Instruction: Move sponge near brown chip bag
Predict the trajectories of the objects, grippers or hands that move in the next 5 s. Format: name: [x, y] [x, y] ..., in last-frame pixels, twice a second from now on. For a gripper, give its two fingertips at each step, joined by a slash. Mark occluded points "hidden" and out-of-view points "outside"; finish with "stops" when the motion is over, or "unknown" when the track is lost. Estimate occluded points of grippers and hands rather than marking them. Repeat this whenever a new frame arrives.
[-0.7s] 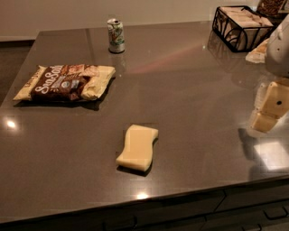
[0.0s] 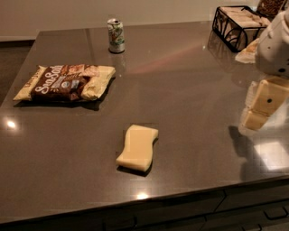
yellow sponge: [137, 148] [137, 148] [137, 148] [137, 148] [136, 147] [135, 146] [134, 145] [136, 122] [136, 99] [134, 84] [128, 82]
robot gripper: [245, 132]/[236, 58] [214, 138]/[200, 68] [192, 149]/[174, 82] [174, 161]/[154, 98] [162, 163]/[144, 109] [153, 160]/[139, 118] [144, 157]/[134, 126] [145, 129]/[138, 106] [142, 105]/[139, 86] [135, 90]/[137, 74] [128, 89]/[131, 72]

